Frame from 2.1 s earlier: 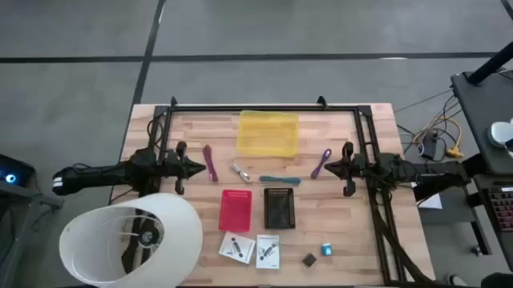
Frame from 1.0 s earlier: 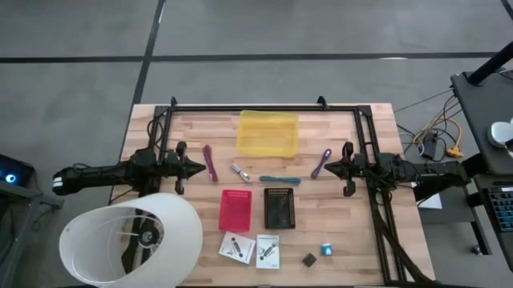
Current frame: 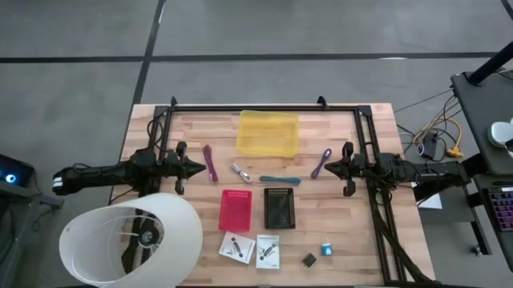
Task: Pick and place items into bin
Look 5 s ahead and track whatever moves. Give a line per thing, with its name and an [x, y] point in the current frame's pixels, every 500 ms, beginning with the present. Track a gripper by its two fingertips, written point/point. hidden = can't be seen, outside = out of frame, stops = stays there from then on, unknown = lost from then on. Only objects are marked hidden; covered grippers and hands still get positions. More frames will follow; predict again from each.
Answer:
robot's left gripper: [206, 168]/[206, 168] [206, 168]/[206, 168] [206, 168]/[206, 168] [206, 168]/[206, 168] [206, 168]/[206, 168] [206, 168]/[206, 168] [193, 150]/[193, 150] [194, 136]/[192, 142] [198, 131]/[198, 136] stops
robot's right gripper: [323, 167]/[323, 167] [323, 167]/[323, 167] [323, 167]/[323, 167] [323, 167]/[323, 167] [323, 167]/[323, 167] [323, 166]/[323, 166] [335, 149]/[335, 149] [328, 148]/[328, 145] [334, 135]/[339, 135] [322, 145]/[328, 146] [320, 149]/[328, 150]

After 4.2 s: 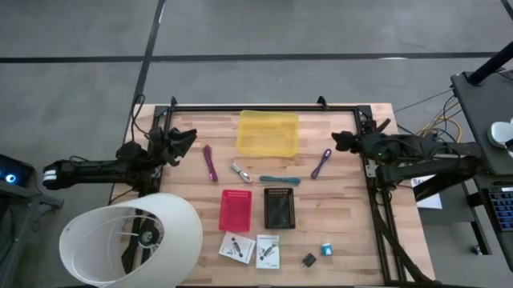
purple coiled cable: [321, 164] [321, 164] [321, 164] [321, 164] [320, 164] [319, 163] [321, 164] [307, 147] [294, 126] [286, 127] [282, 135]
robot's right gripper: [330, 135]/[336, 135] [321, 145]/[328, 145] [319, 156]/[327, 156] [319, 168]/[327, 167] [317, 167]/[323, 167] [315, 163]/[321, 163] [318, 165]/[320, 165] [311, 160]/[311, 160] [290, 122]/[290, 122] [283, 129]/[284, 130] [280, 125]/[283, 126]

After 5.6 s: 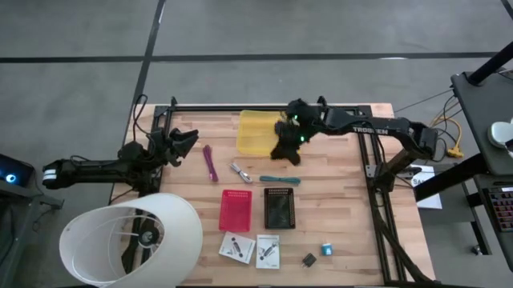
teal coiled cable: [280, 180] [280, 180] [280, 180] [280, 180] [280, 180] [277, 179] [270, 144] [270, 136] stops
robot's left gripper: [200, 132]/[200, 136] [200, 132]/[200, 137] [201, 133]/[200, 137] [200, 132]/[200, 137] [200, 132]/[200, 136] [200, 132]/[200, 136] [200, 132]/[200, 136] [200, 132]/[200, 136] [200, 132]/[200, 136] [200, 132]/[201, 137] [212, 143]/[214, 144]
robot's right gripper: [271, 161]/[270, 158] [293, 178]/[292, 174] [294, 184]/[293, 176] [296, 186]/[294, 178] [294, 184]/[294, 180] [293, 184]/[293, 183] [276, 153]/[276, 152] [280, 140]/[281, 140] [279, 139]/[282, 139] [276, 154]/[276, 152] [283, 162]/[283, 158]

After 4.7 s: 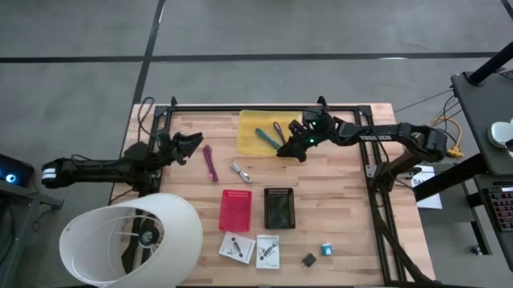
magenta coiled cable: [210, 163] [210, 163] [210, 163] [210, 163] [210, 163] [211, 162] [216, 160] [233, 131] [240, 119] [245, 117] [249, 119]
robot's left gripper: [205, 135]/[205, 138] [216, 144]/[218, 144] [224, 147]/[230, 146] [216, 156]/[223, 153] [206, 166]/[214, 163] [211, 168]/[218, 165] [215, 164]/[216, 163] [239, 129]/[239, 129] [239, 118]/[239, 118] [249, 120]/[249, 120] [248, 118]/[253, 118]
robot's right gripper: [276, 155]/[276, 152] [298, 169]/[297, 164] [311, 171]/[310, 166] [311, 171]/[310, 166] [310, 170]/[309, 166] [310, 170]/[309, 166] [310, 170]/[309, 167] [310, 169]/[309, 166] stops

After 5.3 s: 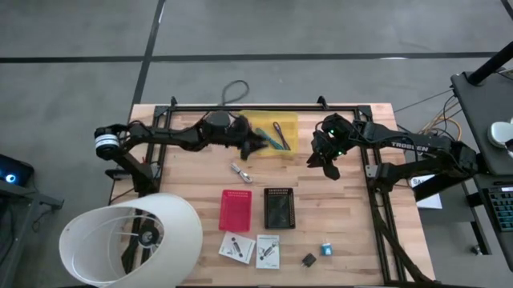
white coiled cable: [241, 173] [241, 173] [241, 173] [241, 173] [243, 172] [250, 164] [261, 135] [267, 125] [266, 134] stops
robot's left gripper: [265, 139]/[266, 144] [254, 163]/[253, 170] [243, 162]/[242, 169] [237, 160]/[236, 167] [235, 164]/[234, 171] [240, 163]/[240, 163] [262, 133]/[262, 133] [256, 122]/[258, 125] [253, 115]/[259, 120] [244, 103]/[249, 107] [241, 104]/[246, 108]
robot's right gripper: [307, 167]/[306, 164] [307, 167]/[306, 165] [307, 167]/[306, 165] [306, 166]/[306, 164] [305, 164]/[305, 161] [305, 164]/[304, 161] [305, 164]/[304, 161] [305, 163]/[304, 161] [300, 166]/[299, 164] [313, 198]/[306, 191] [318, 216]/[324, 211]

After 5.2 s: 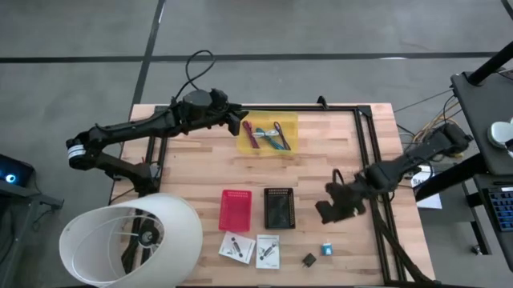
blue wall charger: [326, 250] [326, 250] hidden hidden hidden hidden [283, 208] [275, 210] stops
robot's right gripper: [323, 225]/[332, 223] [318, 251]/[327, 249] [323, 246]/[334, 243] [321, 249]/[332, 246] [323, 250]/[330, 248] [300, 218]/[305, 215] [284, 214]/[287, 209] [283, 220]/[288, 209] [311, 263]/[304, 251] [312, 265]/[304, 253] [315, 267]/[307, 256]

